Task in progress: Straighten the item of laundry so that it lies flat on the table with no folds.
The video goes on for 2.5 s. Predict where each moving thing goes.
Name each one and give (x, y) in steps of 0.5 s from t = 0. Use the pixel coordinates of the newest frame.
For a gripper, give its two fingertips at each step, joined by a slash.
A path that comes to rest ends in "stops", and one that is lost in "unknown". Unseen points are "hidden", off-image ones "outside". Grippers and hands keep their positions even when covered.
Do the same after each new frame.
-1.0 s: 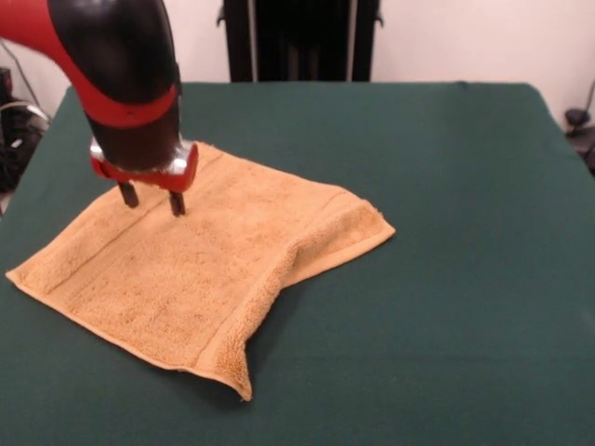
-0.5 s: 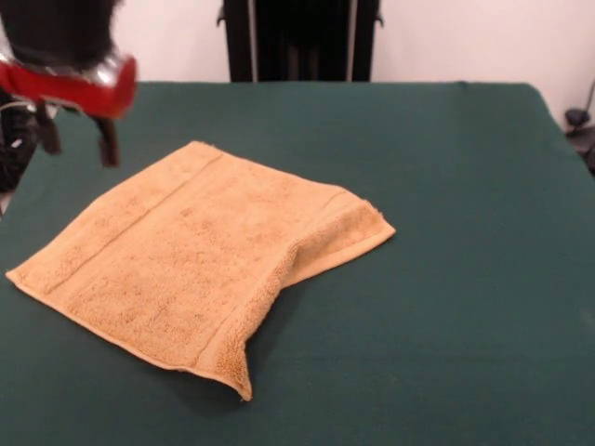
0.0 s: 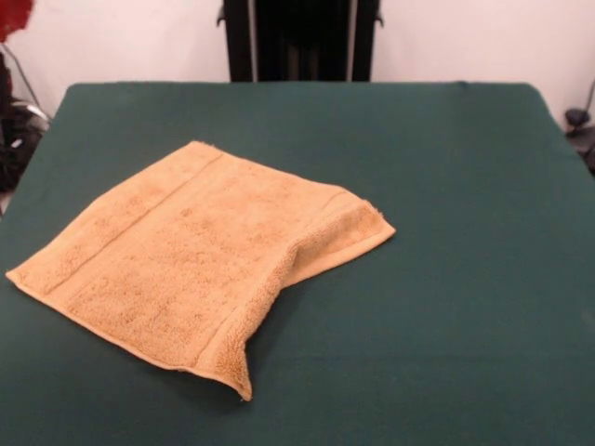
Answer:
gripper: outside outside (14, 241)/outside (56, 291)/(18, 282) (42, 306)/(3, 297) (42, 315)/(2, 306)

